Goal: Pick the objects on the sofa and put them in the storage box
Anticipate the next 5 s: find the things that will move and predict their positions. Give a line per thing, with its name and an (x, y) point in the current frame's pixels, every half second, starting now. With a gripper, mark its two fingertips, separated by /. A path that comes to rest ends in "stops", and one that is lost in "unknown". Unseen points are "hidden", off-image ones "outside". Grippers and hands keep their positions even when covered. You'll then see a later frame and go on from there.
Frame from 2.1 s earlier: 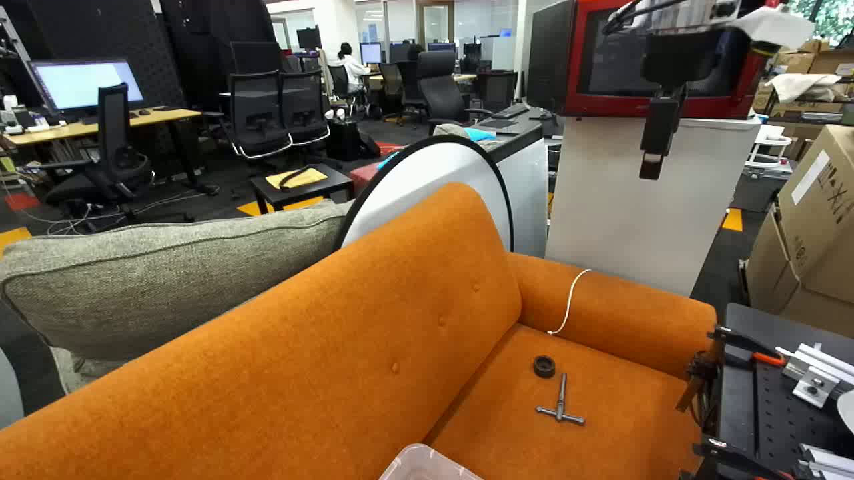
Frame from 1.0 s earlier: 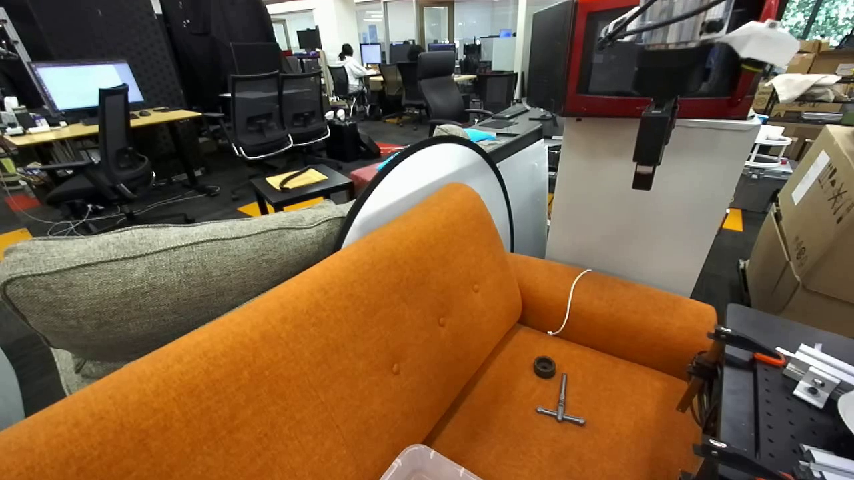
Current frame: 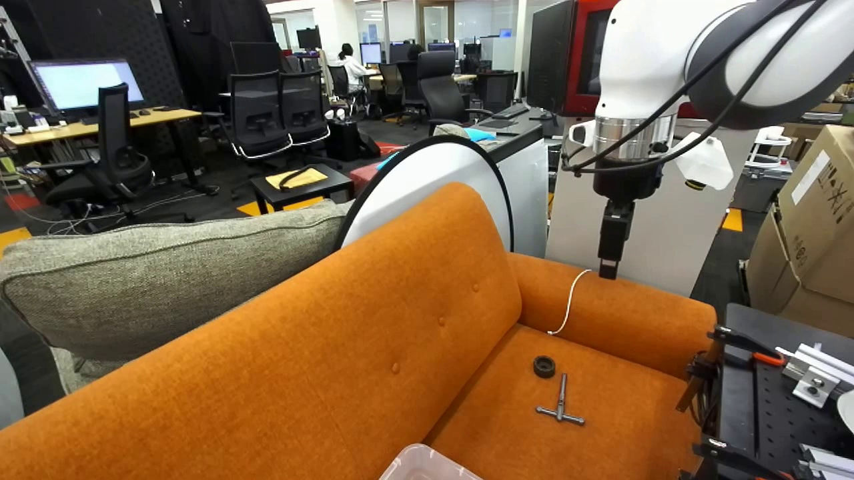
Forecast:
gripper: (612, 246)/(606, 274) (612, 267)/(606, 296) (611, 339)/(609, 374) (607, 352)/(607, 388) (608, 373)/(607, 410) (592, 423)/(588, 462) (585, 429)/(580, 468) (581, 432)/(579, 471) (569, 459)/outside (561, 479)/outside outside

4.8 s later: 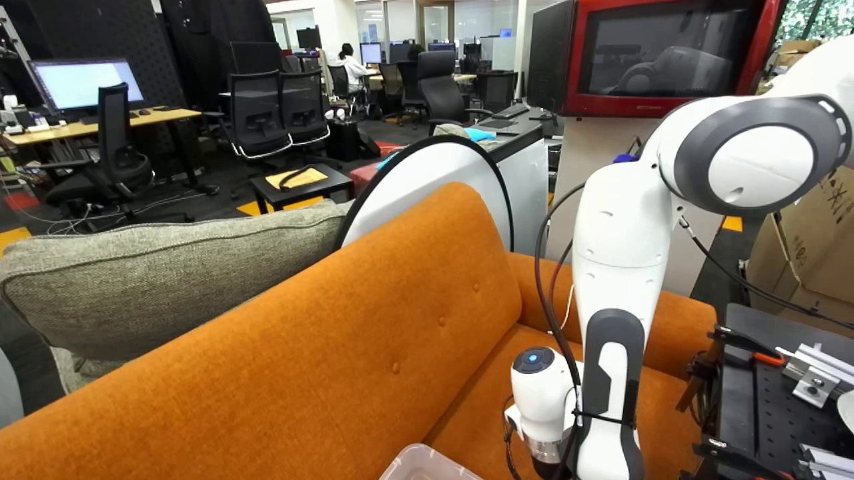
gripper: outside outside outside outside (553, 470)/outside (533, 428)/(531, 445) (516, 461)/outside outside outside (508, 392)/(507, 430) (532, 348)/(518, 377)

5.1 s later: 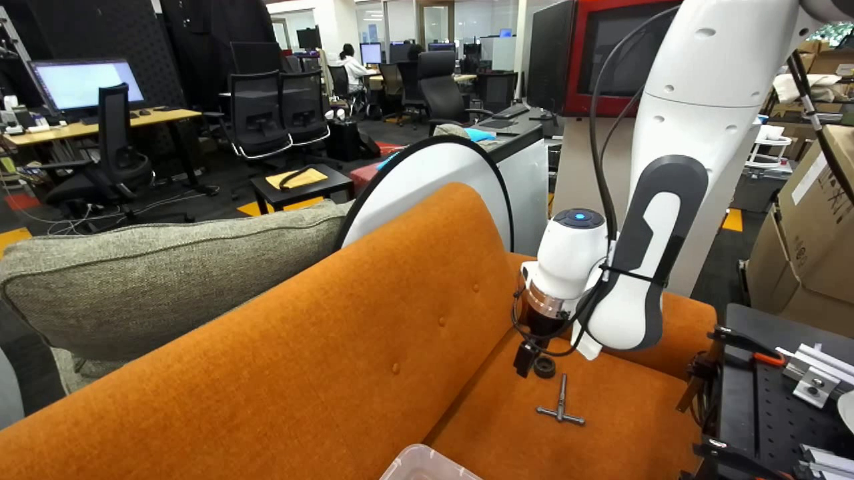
gripper: (540, 345)/(522, 372) (543, 347)/(524, 372) (538, 322)/(518, 343) (539, 310)/(518, 326) (539, 326)/(515, 338) (540, 336)/(516, 347) (547, 345)/(522, 357) (548, 357)/(522, 367) (545, 363)/(519, 373) (538, 362)/(516, 371) (532, 365)/(523, 368)

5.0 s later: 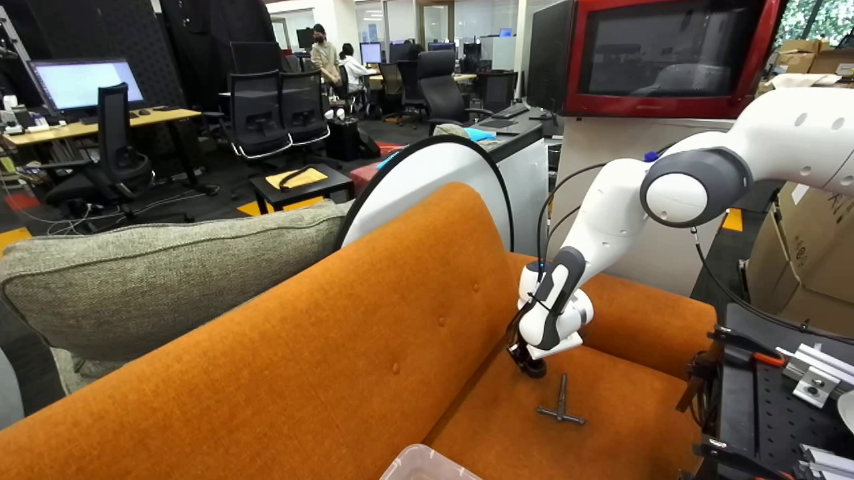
black rubber wheel: (535, 368) (533, 359) (522, 357) (506, 404) (501, 456) hidden hidden hidden hidden hidden hidden
gripper: (532, 365)/(523, 368) (529, 360)/(525, 361) (519, 353)/(515, 354) (501, 403)/(498, 407) (496, 459)/(496, 465) outside outside outside (472, 399)/(472, 432) (515, 348)/(503, 370) (556, 353)/(533, 368)

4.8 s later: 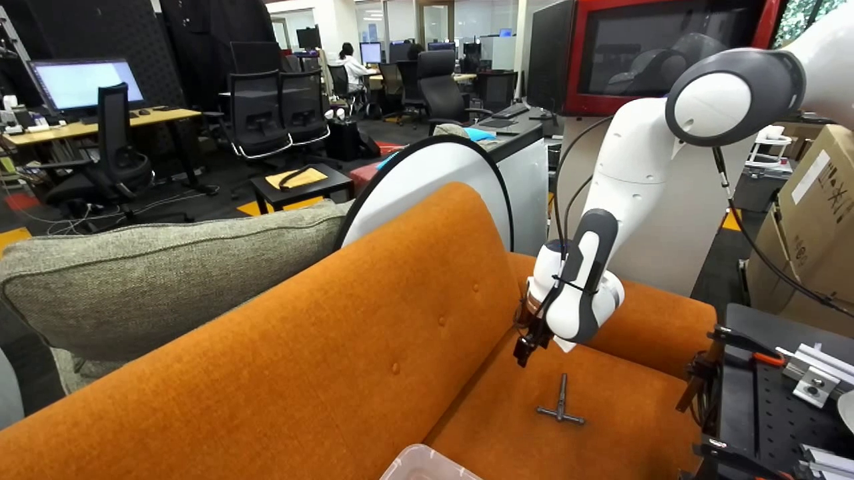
metal T-handle wrench: (560, 404) (560, 404) (560, 404) (560, 404) (560, 404) (560, 403) (557, 403) (553, 415) (550, 435) (546, 455) (538, 479)
gripper: (542, 346)/(523, 363) (557, 354)/(533, 369) (564, 361)/(538, 372) (571, 375)/(541, 377) (573, 382)/(542, 381) (566, 388)/(546, 388) (557, 390)/(552, 390) (546, 388)/(541, 388) (536, 398)/(532, 400) (529, 438)/(526, 442) (526, 475)/outside

